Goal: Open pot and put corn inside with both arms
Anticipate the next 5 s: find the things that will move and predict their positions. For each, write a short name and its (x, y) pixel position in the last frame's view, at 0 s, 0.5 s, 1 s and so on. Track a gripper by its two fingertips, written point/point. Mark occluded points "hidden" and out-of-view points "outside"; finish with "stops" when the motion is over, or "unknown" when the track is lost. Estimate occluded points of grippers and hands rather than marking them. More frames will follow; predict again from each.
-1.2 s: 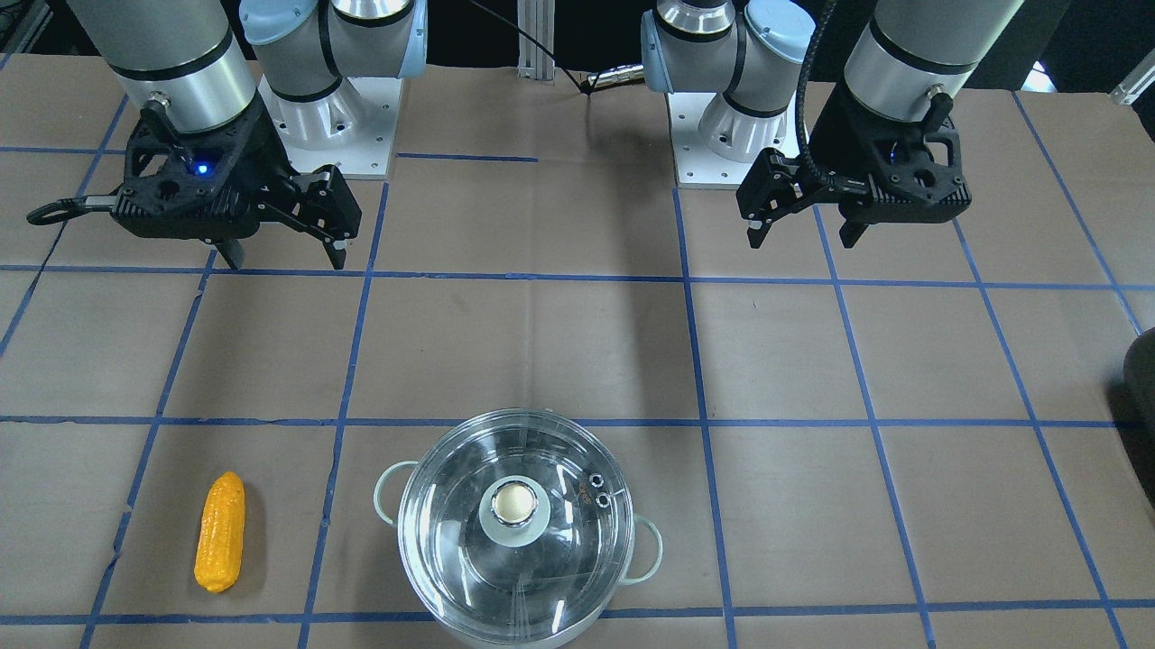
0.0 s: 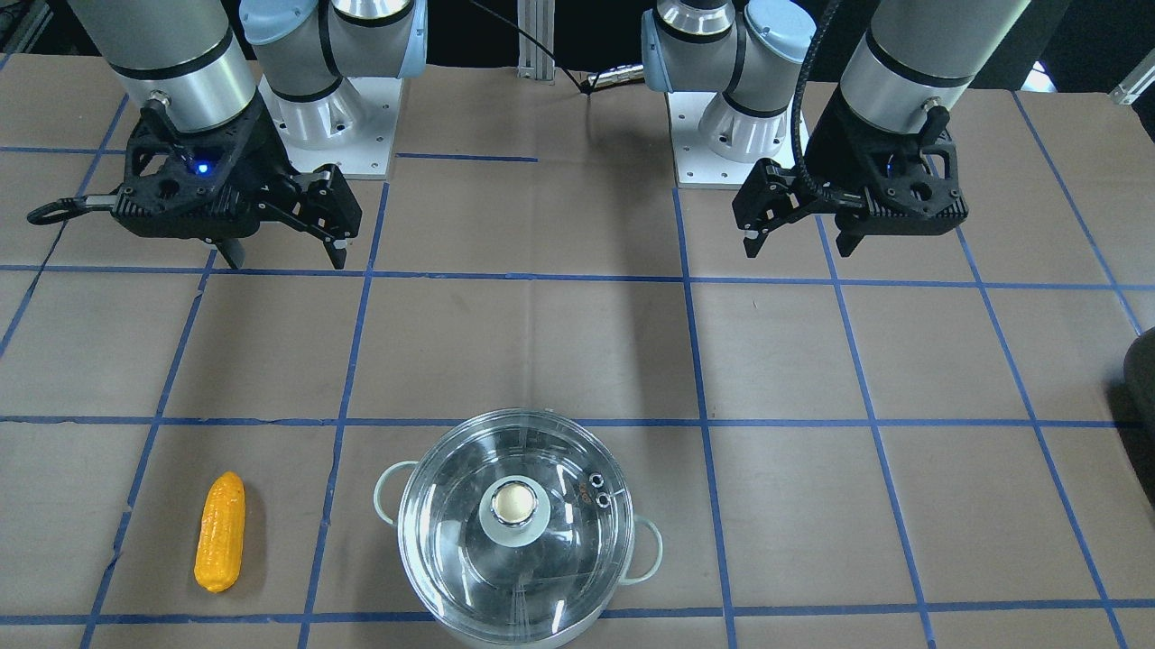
glass pot lid: (516, 521) (516, 521) (516, 521) (516, 521) (516, 521) (516, 521) (543, 519) (598, 514) (665, 512) (798, 522) (823, 522)
yellow corn cob: (220, 532) (220, 532) (220, 532) (220, 532) (220, 532) (220, 532) (218, 532) (213, 533) (222, 532) (306, 519) (405, 529)
robot's left gripper: (831, 254)/(747, 255) (817, 260)/(732, 262) (786, 291)/(693, 288) (647, 406)/(549, 405) (572, 479)/(483, 480) (559, 501)/(473, 502) (556, 502)/(472, 503) (542, 502)/(494, 502) (697, 480)/(646, 482) (878, 493)/(835, 496) (837, 507)/(800, 509)
robot's right gripper: (337, 261)/(242, 260) (337, 261)/(242, 260) (336, 262)/(242, 261) (334, 262)/(240, 261) (291, 276)/(198, 269) (207, 366)/(121, 360) (206, 500)/(126, 501) (237, 538)/(170, 541) (223, 541)/(193, 541) (280, 525)/(243, 526) (509, 530)/(474, 529)

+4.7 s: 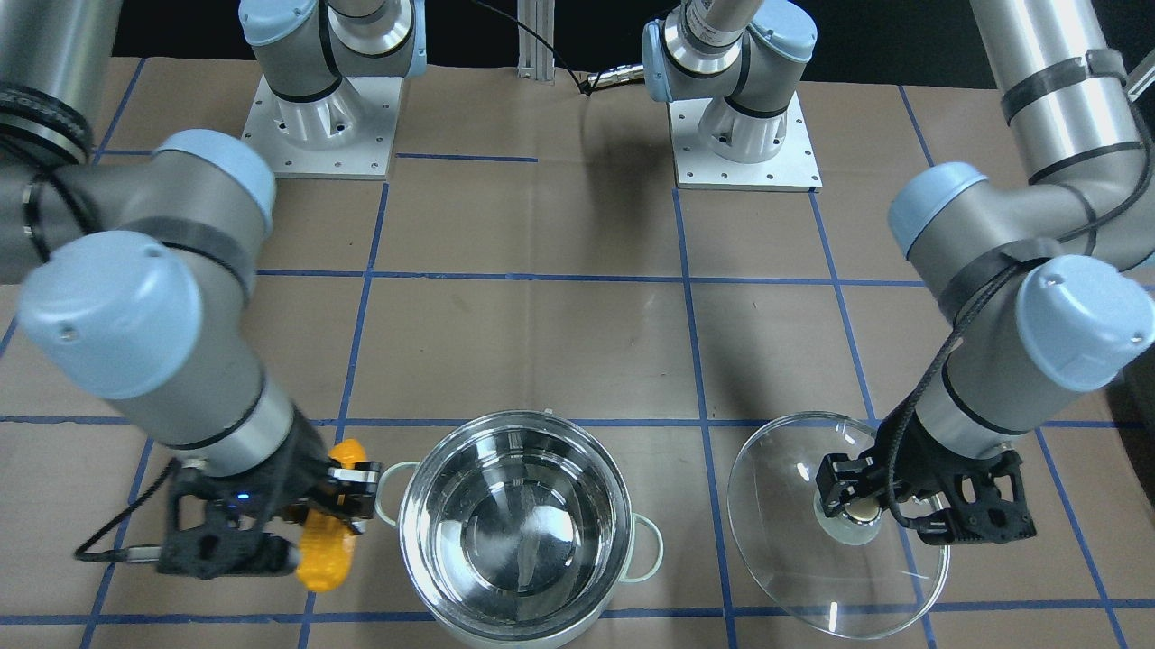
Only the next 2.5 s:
glass pot lid: (839, 525) (815, 522) (798, 519) stops
yellow corn cob: (332, 516) (438, 535) (516, 550) stops
robot's left gripper: (867, 505)/(826, 507) (827, 504)/(792, 507) (833, 501)/(791, 506) (862, 495)/(794, 503) (883, 367)/(804, 374) (860, 270)/(776, 273)
robot's right gripper: (353, 524)/(315, 525) (531, 535)/(498, 534) (538, 542)/(493, 542) (513, 481)/(424, 479) (362, 267)/(263, 257) (349, 209)/(256, 198)

